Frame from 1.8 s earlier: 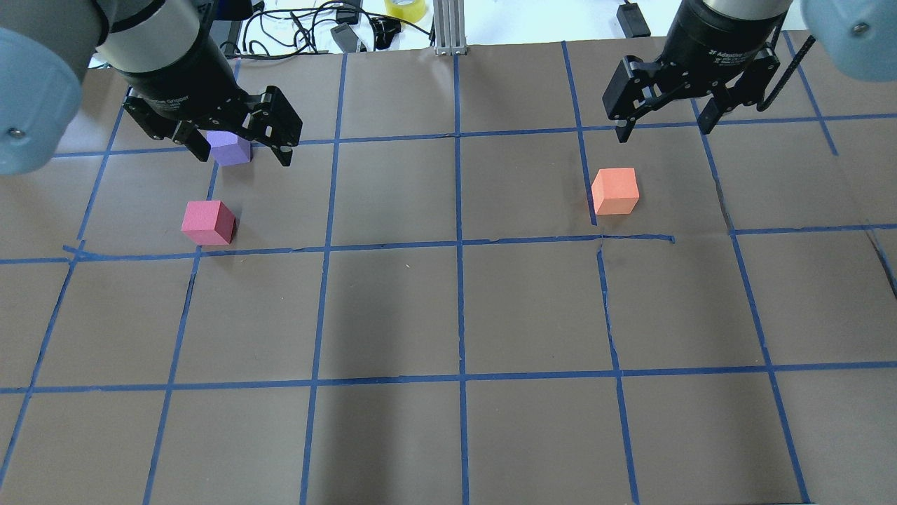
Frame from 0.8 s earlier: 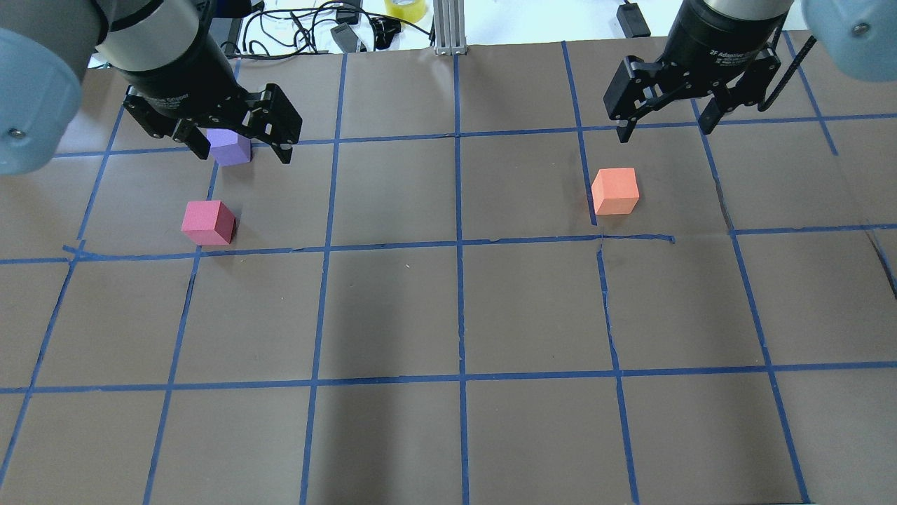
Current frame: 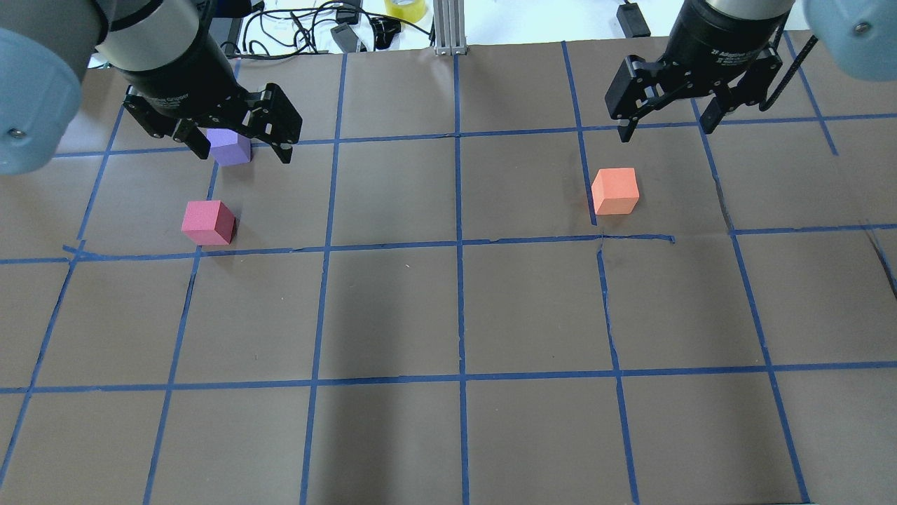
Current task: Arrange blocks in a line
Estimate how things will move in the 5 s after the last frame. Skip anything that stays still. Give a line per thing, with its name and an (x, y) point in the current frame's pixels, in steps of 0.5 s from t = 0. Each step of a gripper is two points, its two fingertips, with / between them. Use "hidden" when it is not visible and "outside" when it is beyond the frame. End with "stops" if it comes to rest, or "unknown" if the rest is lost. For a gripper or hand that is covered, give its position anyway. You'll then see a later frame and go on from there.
orange block: (615, 191) (615, 191) (615, 191) (615, 191) (615, 191) (615, 191) (616, 191) (617, 191) (613, 182) (552, 164) (464, 178)
robot's right gripper: (626, 135)/(701, 128) (626, 135)/(701, 128) (625, 124)/(700, 118) (598, 114)/(659, 110) (596, 143)/(647, 140) (597, 173)/(645, 170) (596, 186)/(641, 184) (598, 191)/(635, 189) (600, 185)/(630, 184) (539, 163)/(569, 163) (444, 175)/(473, 174)

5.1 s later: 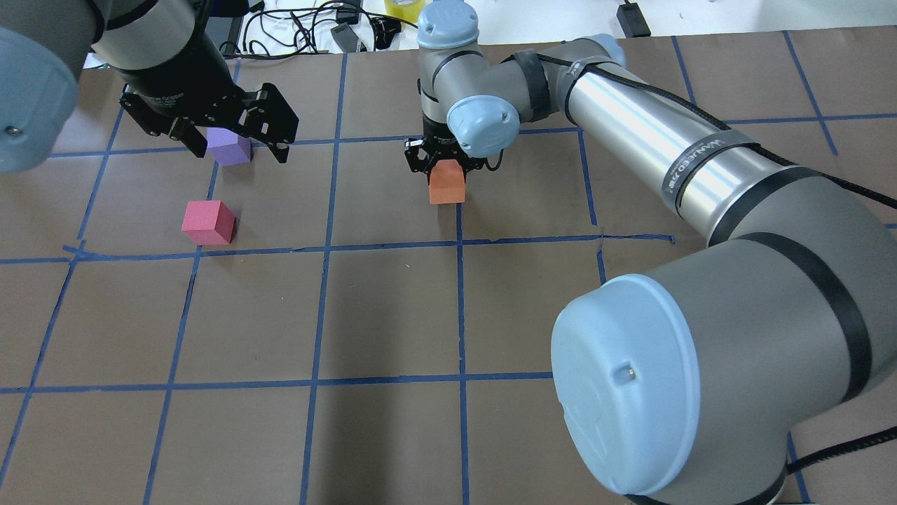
orange block: (447, 181) (442, 188) (437, 194) (433, 199) (433, 199) (433, 199) (433, 199) (433, 199) (433, 199) (433, 199) (427, 193)
robot's left gripper: (208, 152)/(282, 156) (198, 150)/(272, 155) (197, 147)/(270, 155) (178, 136)/(251, 142) (179, 131)/(248, 127) (304, 136)/(363, 124) (393, 163)/(442, 149) (409, 179)/(455, 169) (411, 189)/(453, 182) (411, 197)/(451, 190) (415, 191)/(443, 187)
robot's right gripper: (433, 181)/(463, 180) (420, 199)/(449, 197) (413, 196)/(457, 193) (436, 159)/(488, 157) (506, 132)/(571, 131) (571, 141)/(643, 141) (588, 133)/(662, 129) stops

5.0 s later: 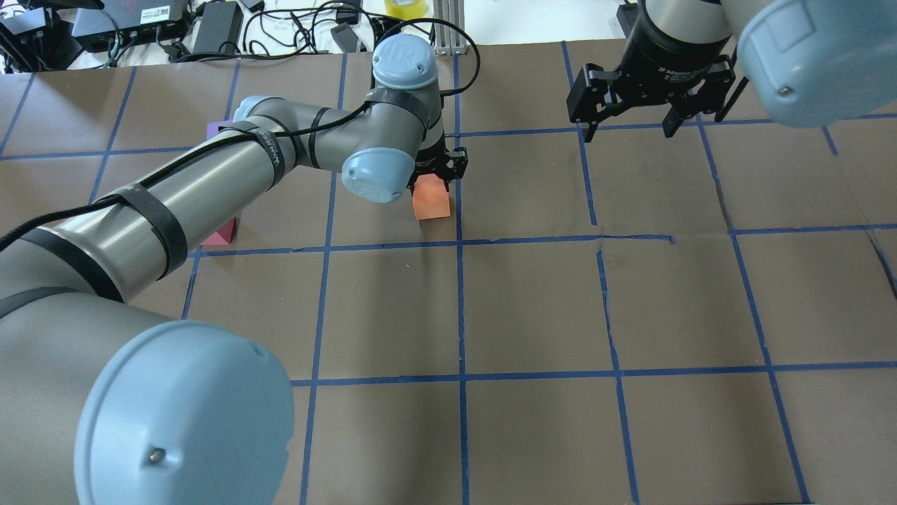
orange block: (432, 195) (373, 167) (283, 152) (224, 151) (209, 159) (210, 165) (212, 171) (212, 174) (212, 177) (212, 180) (215, 184)
robot's left gripper: (416, 192)/(444, 188) (363, 165)/(390, 159) (260, 143)/(288, 139) (202, 149)/(230, 147) (199, 156)/(225, 155) (200, 161)/(225, 159) (200, 168)/(225, 167) (198, 169)/(223, 168) (198, 171)/(223, 171) (201, 178)/(226, 177) (205, 180)/(229, 179)

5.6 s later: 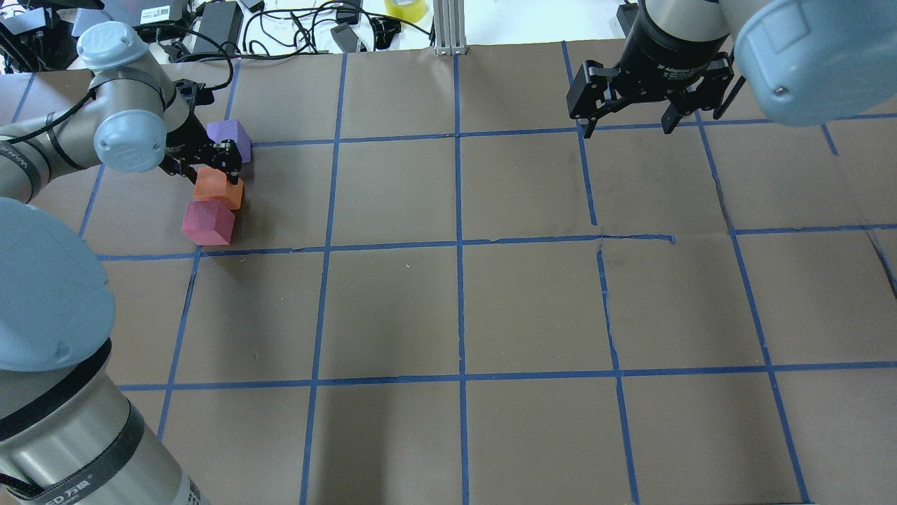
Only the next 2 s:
robot's left gripper: (204, 183)/(233, 181) (192, 176)/(231, 173) (179, 162)/(224, 160) (185, 149)/(238, 149) (196, 147)/(256, 148)

